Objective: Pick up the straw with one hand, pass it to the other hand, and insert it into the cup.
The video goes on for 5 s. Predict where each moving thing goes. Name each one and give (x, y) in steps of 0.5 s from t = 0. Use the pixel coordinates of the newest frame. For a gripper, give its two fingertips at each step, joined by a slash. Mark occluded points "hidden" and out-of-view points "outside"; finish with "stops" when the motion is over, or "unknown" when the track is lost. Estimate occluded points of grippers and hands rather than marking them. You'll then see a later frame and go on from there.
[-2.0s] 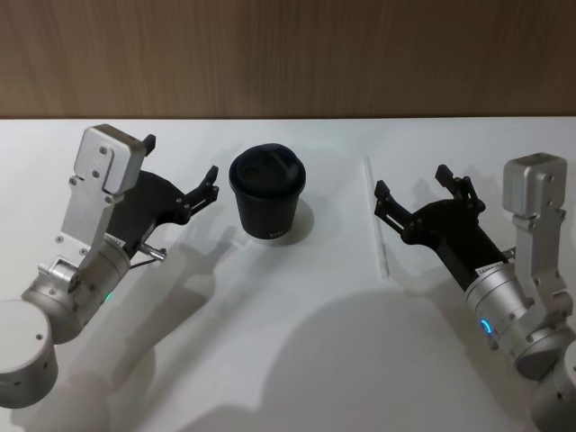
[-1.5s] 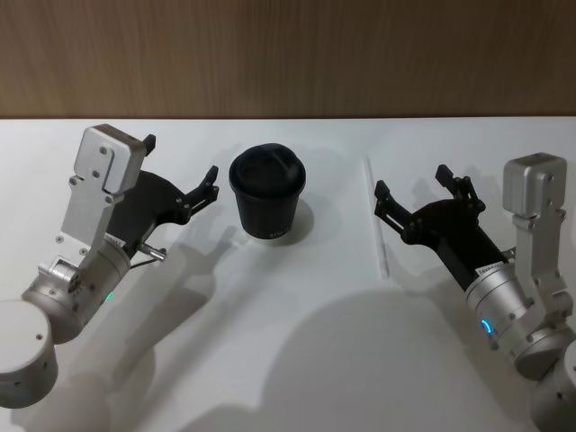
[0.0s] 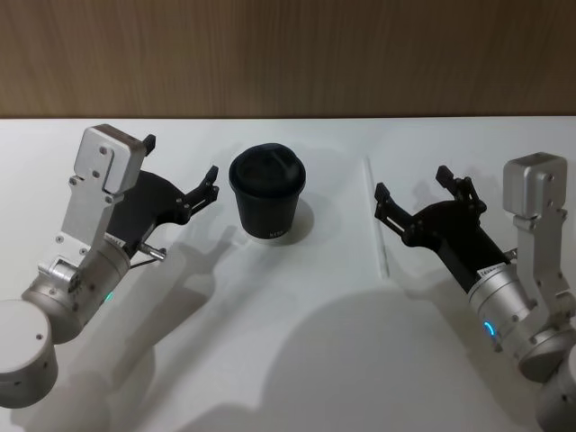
white straw: (375, 217) (375, 217) (375, 217) (375, 217) (375, 217) (375, 217) (376, 216) (380, 216) (358, 217) (353, 208) (371, 154)
robot's right gripper: (381, 185)/(442, 167) (367, 205)/(425, 187) (363, 225)/(419, 209) (367, 237)/(421, 221) (366, 246)/(420, 229) (372, 250)/(425, 233) (378, 250)/(422, 235) (383, 252)/(403, 244) (379, 256)/(384, 254) (380, 251)/(383, 250) (402, 196)/(405, 195)

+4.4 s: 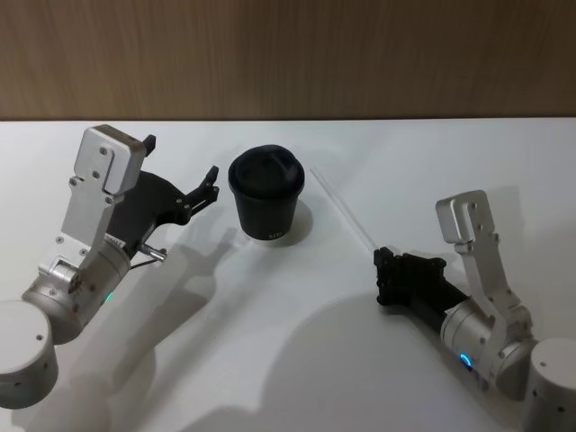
white straw: (349, 218) (370, 169) (375, 95) (356, 52) (336, 44) (315, 35) (301, 29) (296, 28) stops
robot's left gripper: (153, 138)/(213, 169) (153, 138)/(213, 169) (153, 138)/(213, 169) (153, 138)/(213, 169) (153, 138)/(213, 169) (153, 138)/(213, 169) (151, 129)/(212, 160) (158, 96)/(218, 125) (175, 59)/(229, 84) (199, 18)/(242, 33) outside
robot's right gripper: (378, 255)/(381, 254) (399, 206)/(402, 205) (409, 147)/(412, 145) (394, 100)/(397, 98) (370, 77)/(373, 75) (345, 72)/(348, 70) (335, 71)/(338, 69) stops

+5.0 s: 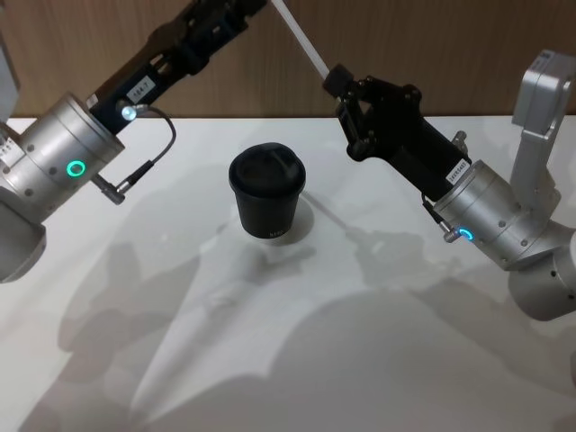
white straw: (295, 27) (295, 27) (295, 27) (295, 27) (295, 27) (294, 27) (294, 27) (288, 25) (278, 25) (258, 33) (239, 41)
robot's right gripper: (332, 71)/(334, 68) (332, 71)/(334, 68) (332, 71)/(334, 68) (332, 71)/(334, 68) (332, 71)/(334, 68) (332, 71)/(334, 68) (332, 71)/(334, 68) (330, 71)/(335, 67) (315, 77)/(342, 55) (304, 88)/(354, 47) (304, 89)/(354, 47)

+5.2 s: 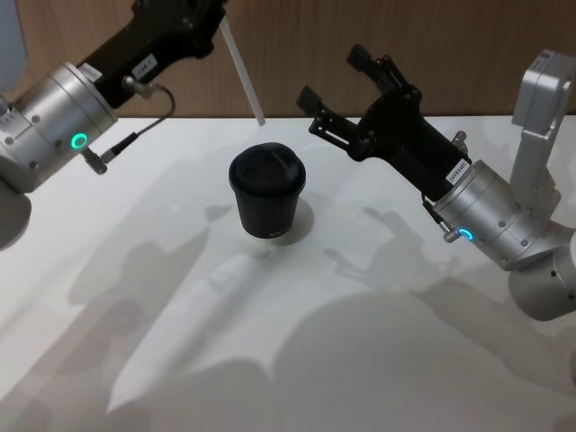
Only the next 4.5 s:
white straw: (231, 44) (235, 67) (234, 75) (230, 76) (232, 81) (234, 86) (237, 91) (243, 112) (242, 142) (237, 155)
robot's left gripper: outside (238, 16)/(241, 17) (238, 30)/(240, 31) (234, 30)/(237, 31) (238, 39)/(240, 40) (242, 47)/(245, 48) (244, 53)/(246, 55) (246, 67)/(251, 69) (236, 73)/(262, 84) (213, 88)/(260, 109)
robot's right gripper: (304, 89)/(354, 47) (304, 89)/(354, 47) (304, 89)/(354, 47) (304, 89)/(354, 47) (304, 89)/(354, 47) (304, 89)/(354, 47) (304, 89)/(354, 47) (304, 89)/(354, 47) (304, 89)/(354, 47) (298, 105)/(347, 62)

